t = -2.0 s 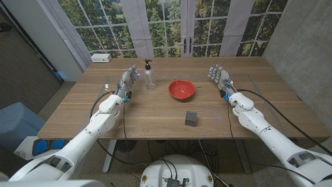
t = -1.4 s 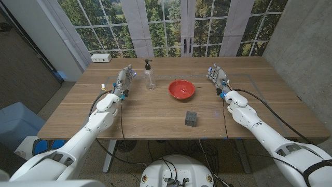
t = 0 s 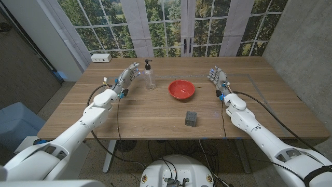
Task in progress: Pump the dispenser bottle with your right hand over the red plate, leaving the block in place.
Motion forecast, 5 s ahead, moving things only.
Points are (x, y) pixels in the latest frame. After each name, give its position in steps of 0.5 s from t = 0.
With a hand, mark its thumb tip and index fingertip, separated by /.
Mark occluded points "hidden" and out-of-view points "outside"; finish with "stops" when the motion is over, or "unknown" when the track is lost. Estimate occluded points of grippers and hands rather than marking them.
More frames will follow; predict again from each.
left robot hand: (139, 64)/(135, 63) (145, 68)/(140, 62) (148, 71)/(143, 63) (150, 73)/(144, 65) (152, 75)/(145, 68) (153, 77)/(147, 70) (155, 78)/(149, 72) (154, 79)/(149, 72) (153, 78)/(148, 72) stops
right robot hand: (215, 66)/(211, 70) (217, 66)/(212, 70) (218, 66)/(213, 69) (218, 66)/(213, 70) (218, 67)/(213, 70) (220, 67)/(214, 70) stops

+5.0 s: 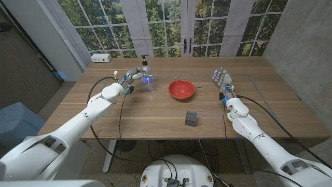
clear pump dispenser bottle: (147, 75) (147, 74) (147, 73) (147, 72) (147, 72) (147, 73) (147, 73) (147, 73) (149, 72) (153, 71) (157, 71)
left robot hand: (153, 76)/(147, 70) (153, 75)/(147, 68) (152, 73)/(147, 66) (153, 72)/(147, 66) (153, 73)/(147, 66) (152, 73)/(147, 67) (152, 74)/(147, 68) (153, 74)/(147, 68) (155, 73)/(149, 66) (158, 73)/(153, 66) (161, 73)/(157, 65)

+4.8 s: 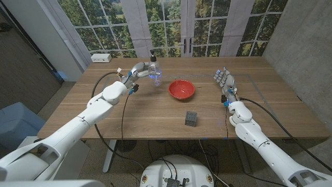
clear pump dispenser bottle: (155, 71) (159, 71) (160, 71) (161, 71) (162, 72) (164, 72) (165, 74) (165, 76) stops
left robot hand: (160, 73)/(156, 65) (163, 74)/(160, 65) (164, 74)/(162, 65) (165, 74)/(164, 65) (166, 76)/(165, 67) (167, 77)/(167, 68) (168, 79)/(168, 70) (168, 81)/(169, 72) stops
right robot hand: (225, 68)/(218, 71) (226, 68)/(219, 71) (226, 68)/(220, 71) (227, 68)/(220, 71) (228, 69)/(221, 71) (228, 69)/(221, 72) (229, 69)/(222, 72) (230, 69)/(222, 72) (229, 69)/(222, 72) (230, 66)/(223, 69) (230, 61)/(223, 64)

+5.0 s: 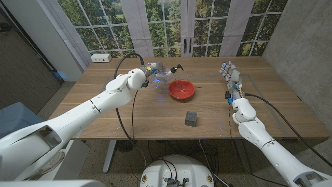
right robot hand: (230, 61)/(223, 64) (226, 55)/(220, 57) (220, 51)/(216, 54) (215, 50)/(210, 52) (209, 48)/(205, 50) (203, 47)/(200, 49) (197, 49)/(194, 50) (192, 51)/(188, 52) (187, 53)/(183, 53) (183, 55)/(179, 55) (179, 57)/(175, 57)

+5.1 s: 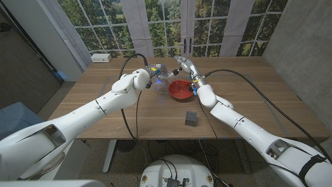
right robot hand: (178, 57)/(174, 57) (176, 58)/(172, 58) (174, 59)/(170, 58) (173, 60)/(169, 59) (174, 59)/(170, 58) (177, 57)/(173, 56) (183, 53)/(179, 53) (177, 55)/(173, 54) (171, 58)/(167, 56) (169, 59)/(165, 58) (167, 60)/(163, 59)

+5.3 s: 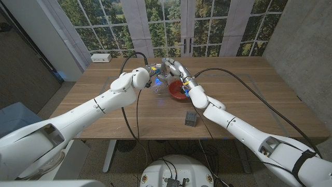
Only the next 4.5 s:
clear pump dispenser bottle: (163, 81) (164, 81) (164, 79) (164, 79) (163, 78) (163, 77) (163, 74) (162, 70) (159, 66) (154, 64)
left robot hand: (167, 86)/(167, 76) (168, 85)/(168, 75) (168, 84)/(168, 74) (168, 84)/(167, 74) (168, 83)/(167, 73) (168, 81)/(166, 71) (168, 79)/(165, 69) (167, 74)/(163, 64) (164, 69)/(159, 59) (160, 66)/(153, 58)
right robot hand: (167, 61)/(163, 59) (171, 59)/(167, 57) (178, 54)/(174, 53) (182, 53)/(179, 54) (186, 53)/(183, 55) (192, 52)/(188, 56) (198, 53)/(192, 58) (203, 55)/(197, 59) (208, 56)/(201, 60) (211, 56)/(205, 60)

